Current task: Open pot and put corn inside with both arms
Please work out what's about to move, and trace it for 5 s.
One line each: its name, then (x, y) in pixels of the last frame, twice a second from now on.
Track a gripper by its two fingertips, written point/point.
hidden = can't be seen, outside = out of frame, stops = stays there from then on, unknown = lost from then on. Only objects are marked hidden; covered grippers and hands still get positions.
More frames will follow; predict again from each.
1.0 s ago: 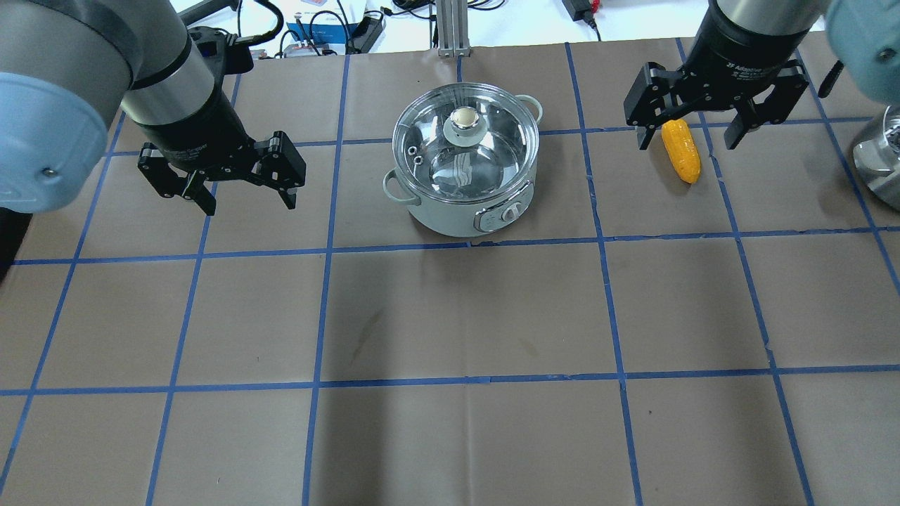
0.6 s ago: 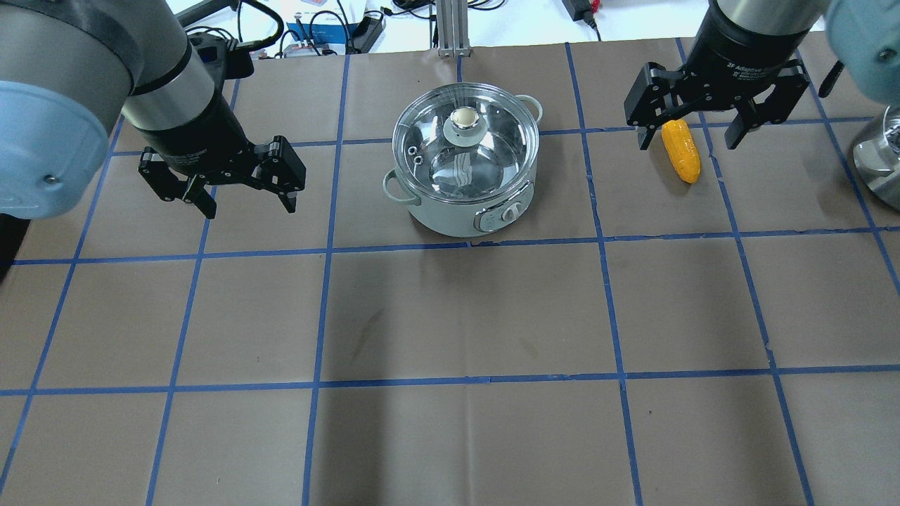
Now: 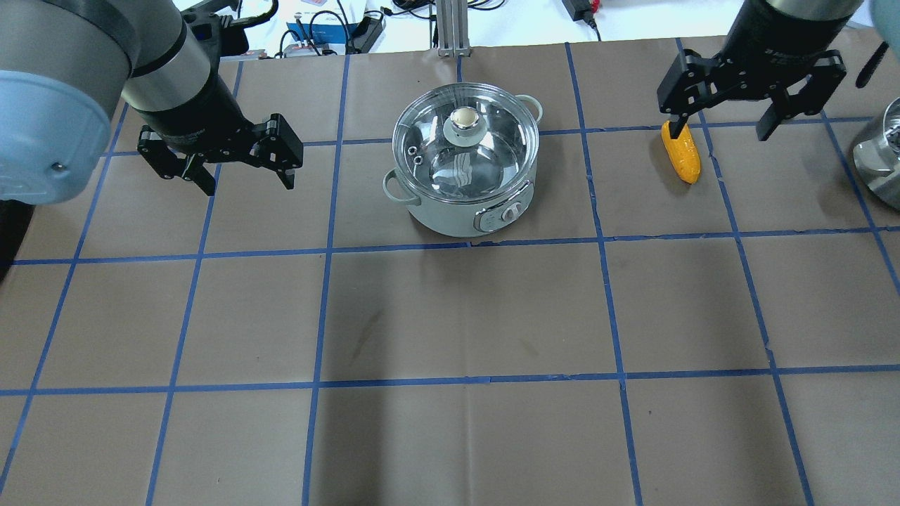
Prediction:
glass pot lid: (465, 139) (465, 139) (465, 139) (465, 139) (465, 139) (469, 138) (461, 125) (349, 129) (250, 143) (248, 166) (266, 188)
yellow corn cob: (681, 150) (681, 150) (681, 150) (678, 151) (677, 152) (680, 146) (701, 130) (636, 122) (558, 123) (510, 137) (467, 165)
robot's left gripper: (217, 189)/(288, 183) (246, 108)/(313, 102) (360, 75)/(418, 66) (426, 104)/(481, 92) (443, 123)/(497, 111) (445, 128)/(494, 117) (445, 111)/(475, 105) (310, 73)/(342, 69) (226, 139)/(253, 139) (236, 169)/(261, 170) (241, 167)/(277, 165)
robot's right gripper: (676, 132)/(757, 134) (716, 129)/(781, 122) (679, 142)/(725, 134) (656, 157)/(694, 150) (656, 160)/(689, 153) (665, 157)/(683, 153) (691, 135)/(712, 132) (666, 122)/(690, 119) (513, 128)/(537, 128) (454, 160)/(475, 159) (452, 174)/(473, 172)

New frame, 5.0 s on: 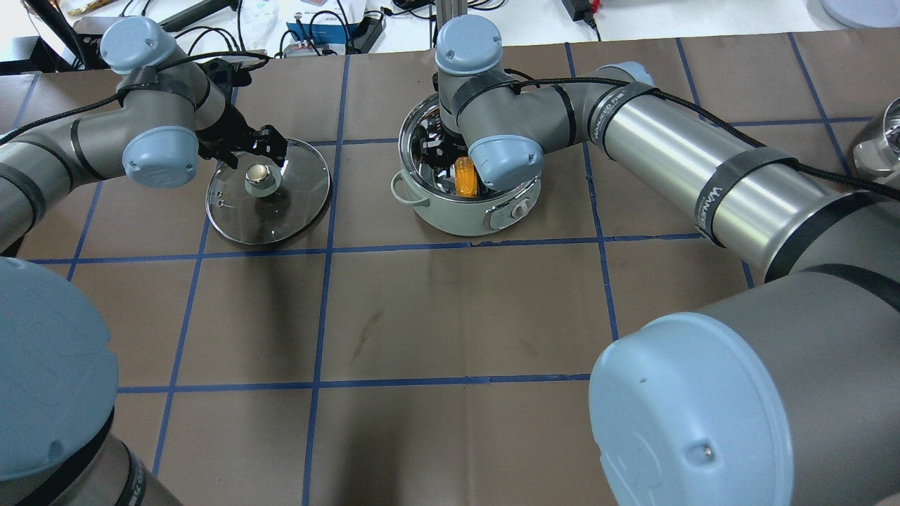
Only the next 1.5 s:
robot's left gripper: (240, 165)/(278, 164) (206, 127)/(260, 122) (227, 117)/(294, 115) (230, 150)/(299, 151)
robot's right gripper: (450, 173)/(475, 172) (449, 154)/(494, 152) (523, 139)/(578, 137) (599, 190)/(658, 190)

